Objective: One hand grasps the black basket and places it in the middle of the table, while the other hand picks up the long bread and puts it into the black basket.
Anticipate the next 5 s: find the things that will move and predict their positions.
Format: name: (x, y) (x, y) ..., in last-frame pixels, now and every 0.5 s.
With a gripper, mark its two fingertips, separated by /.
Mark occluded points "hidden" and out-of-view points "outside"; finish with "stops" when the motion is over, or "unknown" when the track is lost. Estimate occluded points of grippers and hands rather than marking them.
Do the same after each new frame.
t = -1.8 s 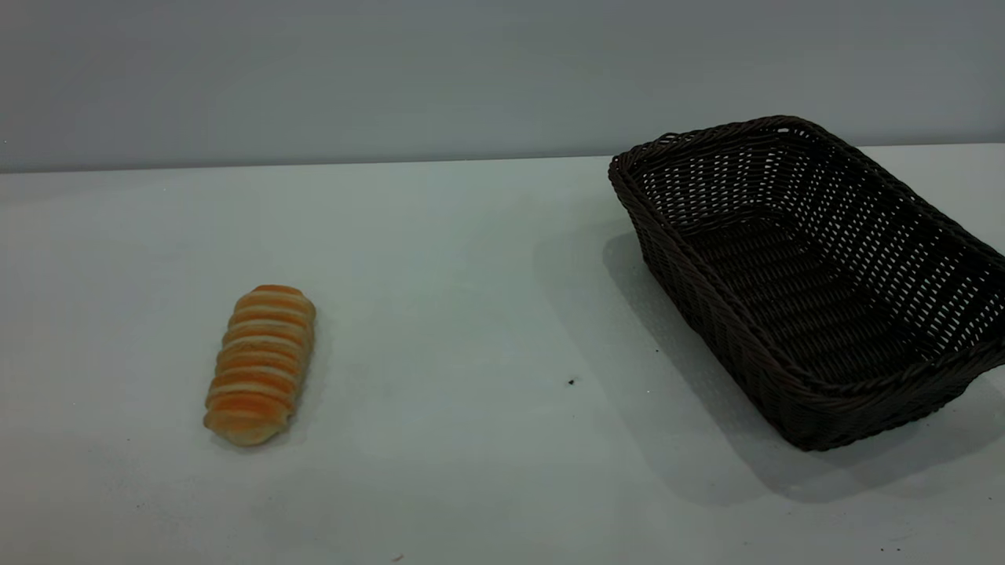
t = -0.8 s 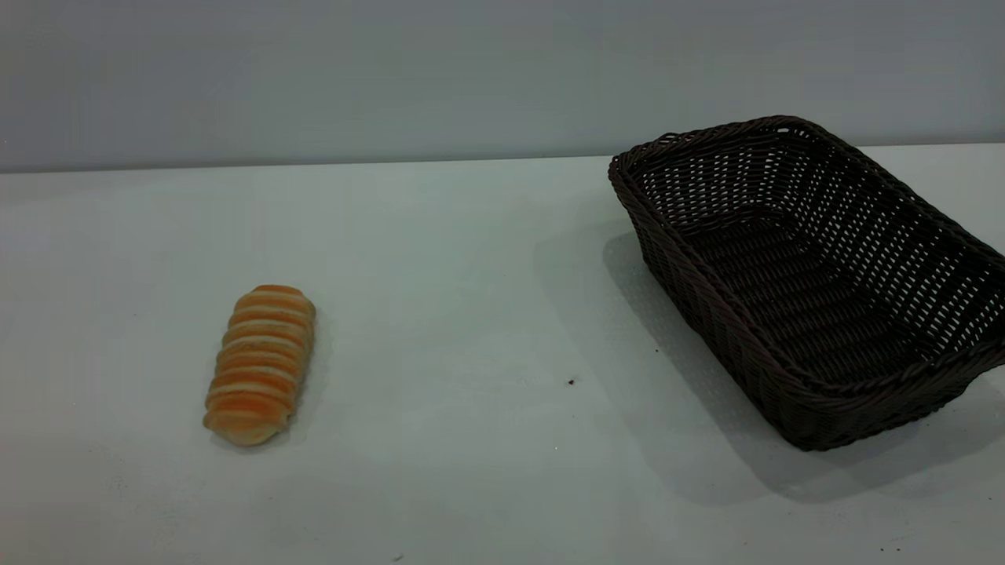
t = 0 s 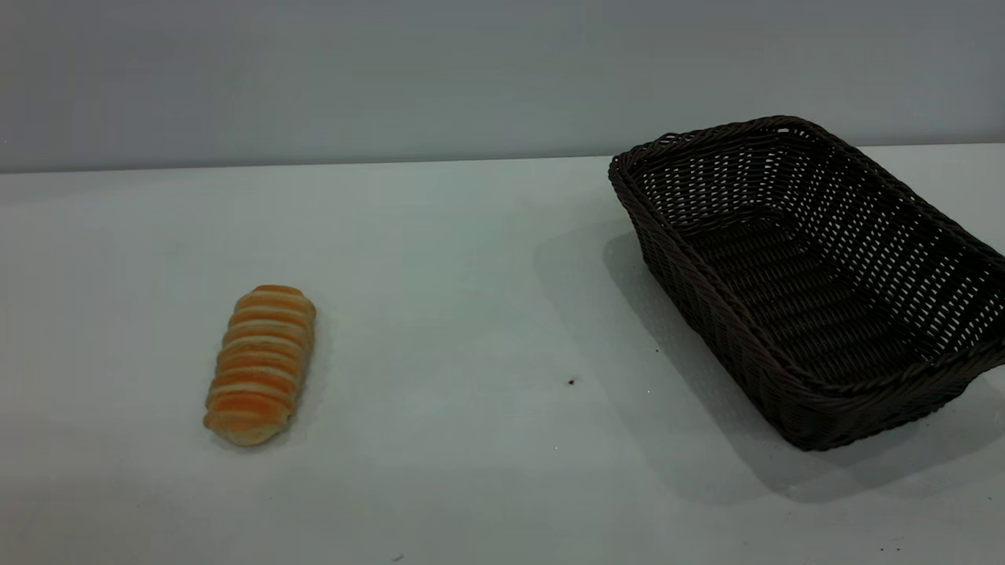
black wicker basket: (810, 279) (810, 279) (810, 279) (810, 279) (808, 278) (751, 267) (660, 271) (570, 275) (548, 289) (552, 306) (556, 315)
long striped bread: (261, 364) (261, 364) (261, 364) (261, 364) (261, 364) (261, 364) (261, 364) (261, 364) (261, 364) (261, 364) (263, 331)
robot's left gripper: outside outside outside outside outside outside outside outside outside/(70, 193) (147, 291)/(220, 297) (234, 353)/(296, 359)
robot's right gripper: outside outside (917, 287)/outside (850, 343)/(921, 409) (890, 407)/(910, 431) (865, 347)/(876, 356) (773, 289)/(783, 291) (702, 308)/(711, 311) (708, 320)/(722, 323) (727, 227)/(773, 237) outside

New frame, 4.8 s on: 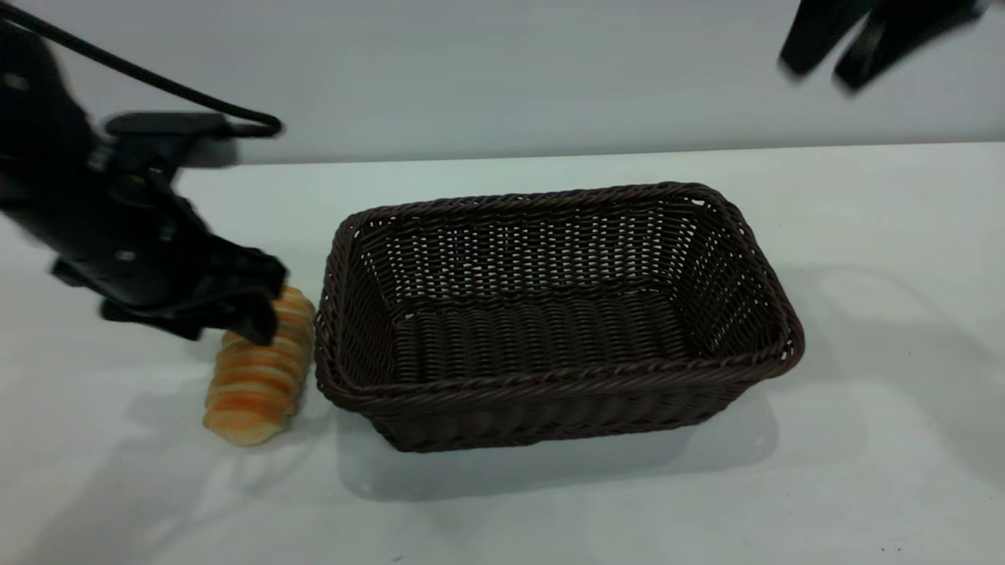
long striped bread: (261, 364) (266, 295) (272, 225) (336, 191) (482, 293) (496, 334) stops
robot's left gripper: (202, 326)/(269, 332) (251, 376)/(290, 381) (229, 301)/(240, 303) (348, 171)/(358, 175) (488, 327)/(500, 332) (418, 250)/(490, 277) outside outside outside outside outside
robot's right gripper: (795, 61)/(843, 76) outside outside outside outside outside outside outside outside outside outside

